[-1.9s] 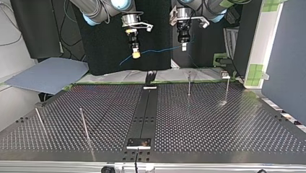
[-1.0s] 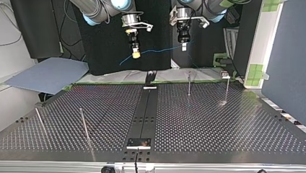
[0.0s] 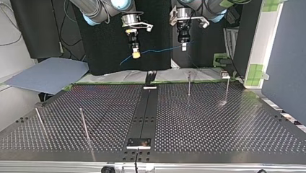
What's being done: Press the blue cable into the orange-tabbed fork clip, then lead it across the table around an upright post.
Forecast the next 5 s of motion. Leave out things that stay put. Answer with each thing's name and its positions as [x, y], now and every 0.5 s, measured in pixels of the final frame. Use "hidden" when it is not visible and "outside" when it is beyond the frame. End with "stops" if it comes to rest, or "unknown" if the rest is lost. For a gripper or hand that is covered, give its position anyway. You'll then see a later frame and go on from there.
blue cable: [165, 50] [165, 50] [165, 50] [165, 49] [166, 48] [167, 47] [168, 46] [169, 47] [170, 47] [173, 47] [174, 51]
robot's left gripper: [184, 50] [184, 50] [184, 50] [184, 50] [183, 46] [183, 43] [183, 43] [183, 43] [183, 45] [185, 48] [185, 59]
robot's right gripper: [137, 55] [137, 55] [137, 55] [137, 55] [137, 55] [137, 55] [139, 53] [139, 48] [144, 53] [149, 54] [150, 58]

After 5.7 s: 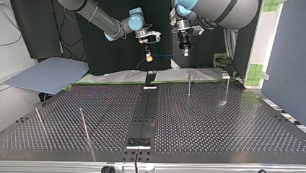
blue cable: [174, 55] [175, 58] [175, 60] [176, 63] [177, 65] [178, 66] [179, 68] [179, 70] [179, 70] [179, 71] [178, 73]
robot's left gripper: [186, 56] [188, 58] [191, 58] [190, 58] [192, 63] [194, 68] [199, 72] [199, 75] [200, 75] [199, 82] [198, 82]
robot's right gripper: [150, 58] [149, 61] [149, 65] [151, 68] [150, 69] [149, 69] [150, 69] [150, 70] [150, 70] [150, 71] [149, 73]

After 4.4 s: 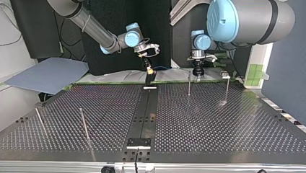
blue cable: [179, 71] [178, 72] [177, 75] [175, 77] [176, 78] stops
robot's left gripper: [199, 81] [198, 82] [200, 83] [200, 84] [201, 84] [202, 81] [201, 75] [199, 73] [196, 69] [196, 70] [195, 72]
robot's right gripper: [150, 71] [150, 72] [147, 74] [144, 80] stops

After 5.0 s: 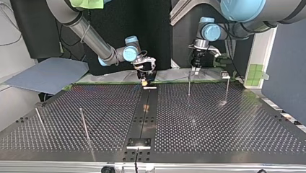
robot's left gripper: [195, 72] [195, 69] [194, 68] [194, 68] [194, 68] [190, 68] [182, 73] [177, 72] [179, 79] stops

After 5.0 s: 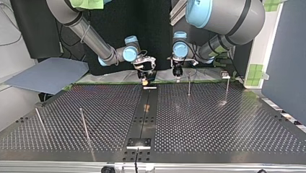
blue cable: [174, 79] [174, 80] [174, 81] [174, 80] [173, 80] [172, 82] [170, 87] [167, 96] [163, 109] [160, 122] [154, 127]
robot's left gripper: [177, 80] [177, 82] [178, 83] [179, 82] [179, 81] [178, 83] [175, 88] [175, 96] [176, 109] [178, 123] [174, 130]
robot's right gripper: [145, 82] [145, 81] [145, 81] [145, 81] [145, 81] [143, 86] [141, 92] [137, 101] [134, 111] [125, 123] [111, 131]

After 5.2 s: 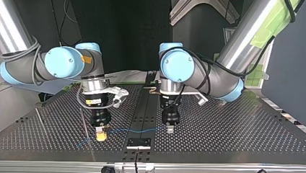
blue cable: [151, 130] [142, 133] [130, 125] [122, 121] [116, 122] [109, 126] [104, 133] [102, 135] [104, 128] [108, 120] [112, 114]
robot's left gripper: [171, 133] [158, 135] [137, 124] [129, 124] [122, 124] [113, 131] [106, 138] [103, 144] [109, 132] [110, 122] [112, 115]
robot's right gripper: [103, 134] [88, 134] [78, 135] [64, 137] [58, 133] [49, 131] [39, 130] [38, 128] [38, 126] [49, 118] [60, 113]

